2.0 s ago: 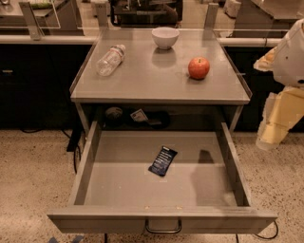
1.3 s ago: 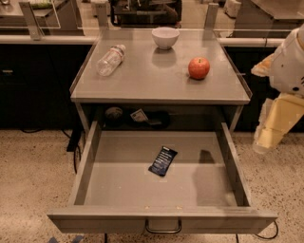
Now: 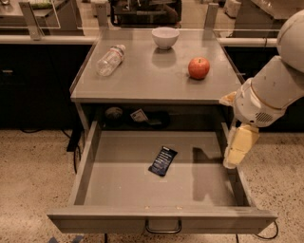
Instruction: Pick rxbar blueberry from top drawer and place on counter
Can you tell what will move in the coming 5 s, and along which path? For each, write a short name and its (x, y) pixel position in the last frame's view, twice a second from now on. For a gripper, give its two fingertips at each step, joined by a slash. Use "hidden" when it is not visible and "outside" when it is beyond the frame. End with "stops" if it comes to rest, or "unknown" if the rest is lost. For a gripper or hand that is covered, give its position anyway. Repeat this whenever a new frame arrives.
robot gripper: (220, 101)/(229, 166) (202, 97)/(215, 155) (195, 96)/(210, 151) (191, 97)/(210, 152) (184, 97)/(211, 150) (174, 98)/(206, 151) (163, 99)/(201, 151) (154, 111)/(199, 155) (153, 117)/(197, 160) (152, 126)/(195, 166) (152, 131)/(194, 169)

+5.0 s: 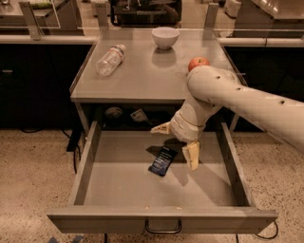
robot gripper: (152, 131)/(194, 169) (149, 136)/(189, 172) (145, 144)/(178, 183) (145, 145)/(177, 183) (145, 150)/(176, 184) (144, 149)/(176, 184) (143, 147)/(176, 184) (143, 146)/(177, 183) (144, 147)/(178, 183) (146, 151)/(174, 181) (148, 156)/(169, 178)

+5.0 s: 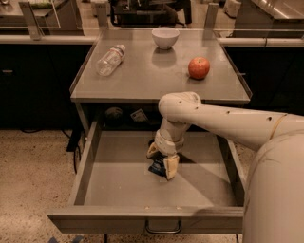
dark blue snack bar: (163, 161) (163, 162) (164, 162) (162, 157) (155, 139) (148, 124) (143, 114) (144, 113) (147, 97) (150, 81) (151, 80)
robot gripper: (148, 156)/(169, 178) (150, 159)/(168, 177) (152, 161)/(166, 176) (151, 157)/(163, 169) (144, 141)/(157, 151) (137, 126)/(151, 136) (131, 116)/(146, 126) (130, 114)/(147, 124) (132, 98)/(150, 108) (136, 82)/(153, 92) (137, 82)/(154, 91)

